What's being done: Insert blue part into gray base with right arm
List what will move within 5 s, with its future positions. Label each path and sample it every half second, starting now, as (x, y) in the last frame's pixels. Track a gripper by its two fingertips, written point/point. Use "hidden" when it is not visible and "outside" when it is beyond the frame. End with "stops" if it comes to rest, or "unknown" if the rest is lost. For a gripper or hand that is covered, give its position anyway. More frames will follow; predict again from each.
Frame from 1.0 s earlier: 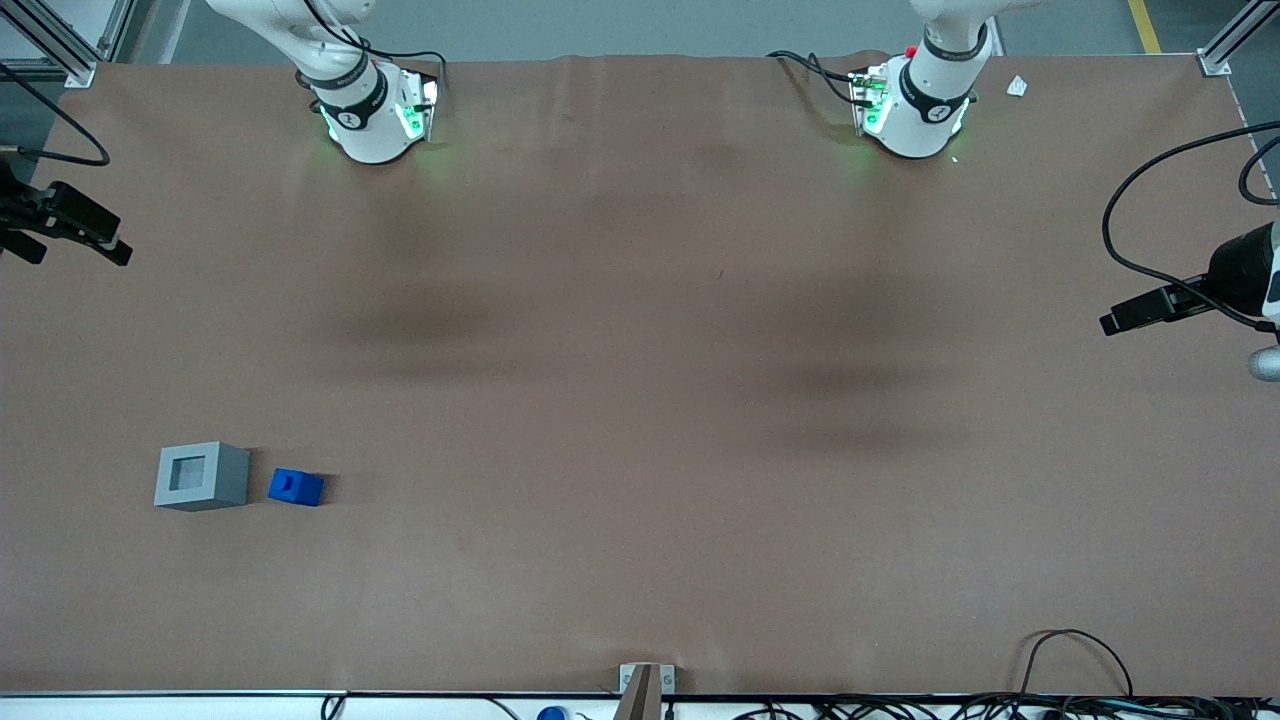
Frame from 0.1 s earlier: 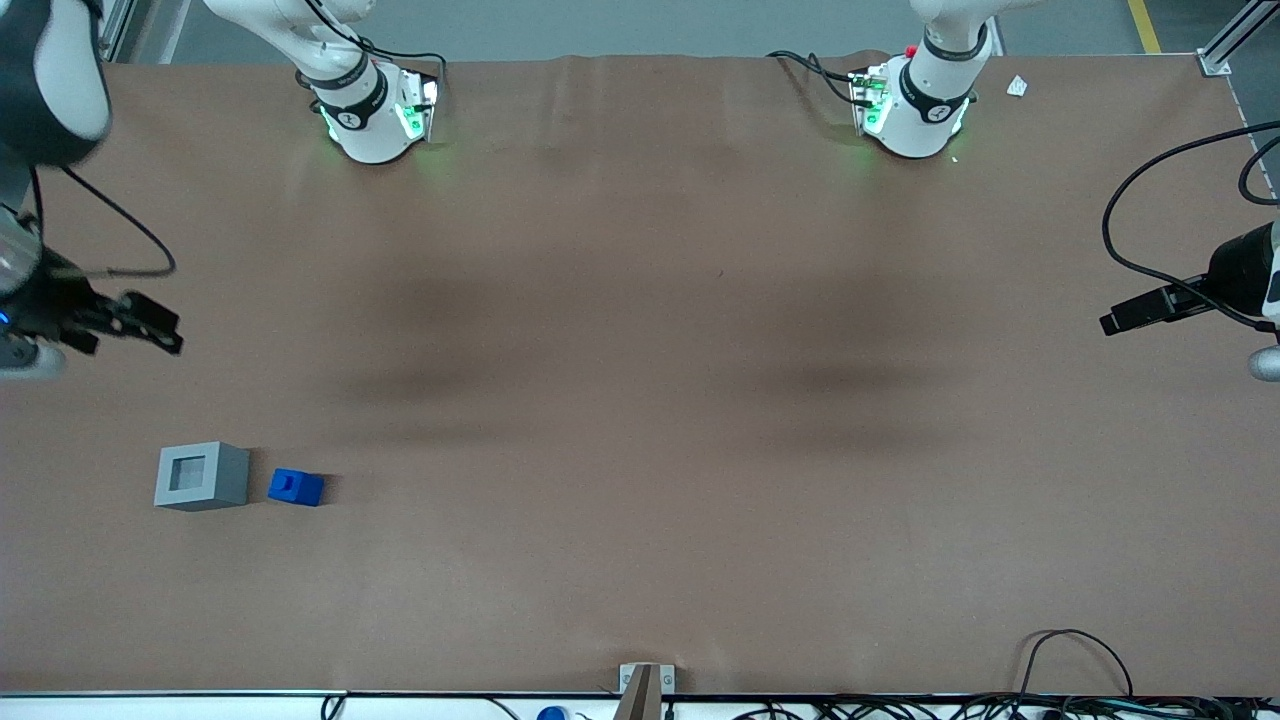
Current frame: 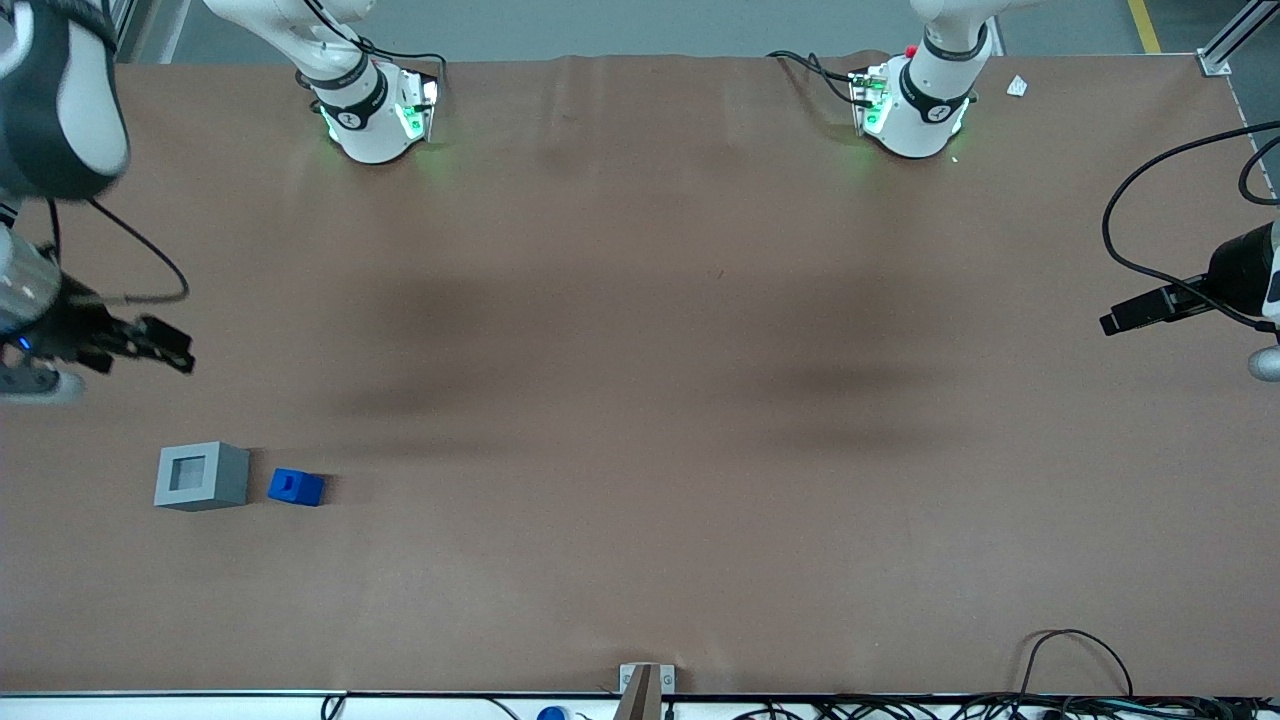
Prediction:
blue block: (296, 486) (296, 486) (296, 486) (296, 486) (285, 485) (253, 481) (187, 472) (168, 468) stops
left gripper: (188, 372)/(194, 360) (264, 460)/(268, 447) (302, 484)/(306, 470) (311, 489)/(315, 475) (299, 493)/(303, 477) (263, 491)/(267, 475) (199, 478)/(199, 462) (180, 474)/(178, 460) stops

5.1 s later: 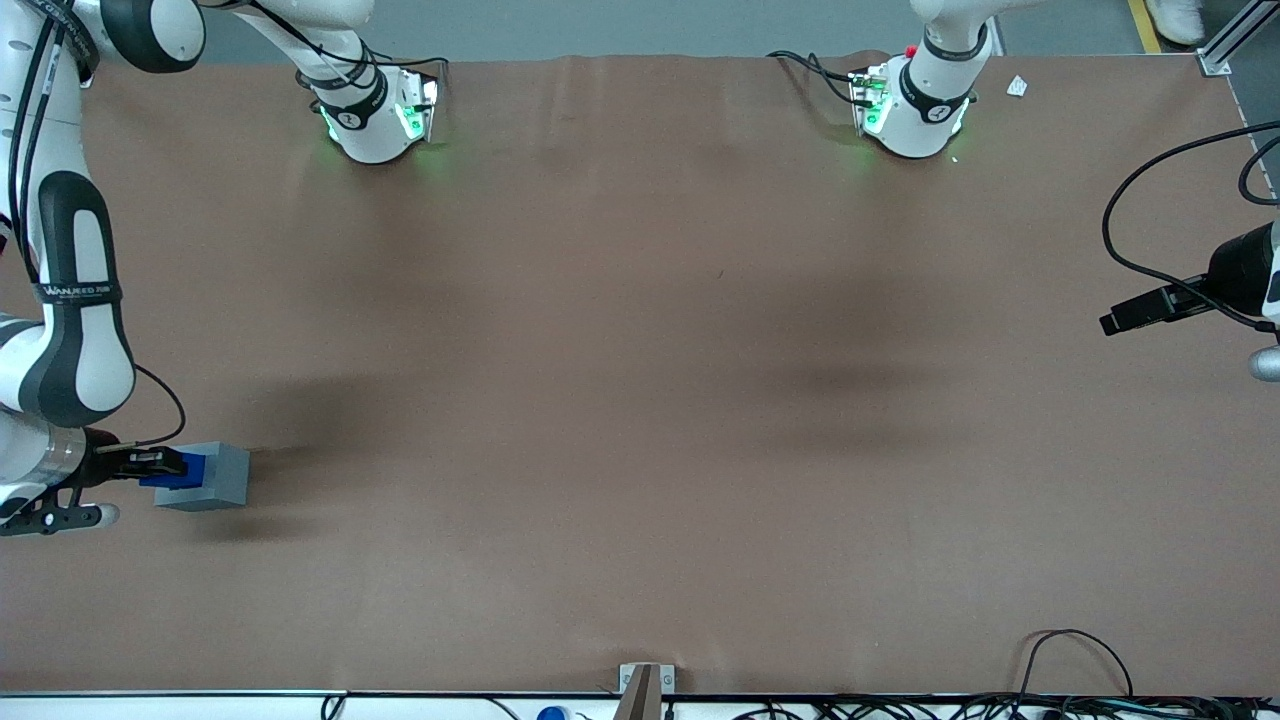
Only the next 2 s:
left gripper: (186, 474)/(184, 460) (186, 482)/(186, 466) (190, 490)/(190, 472) (151, 428)/(154, 412) (118, 374)/(122, 360)

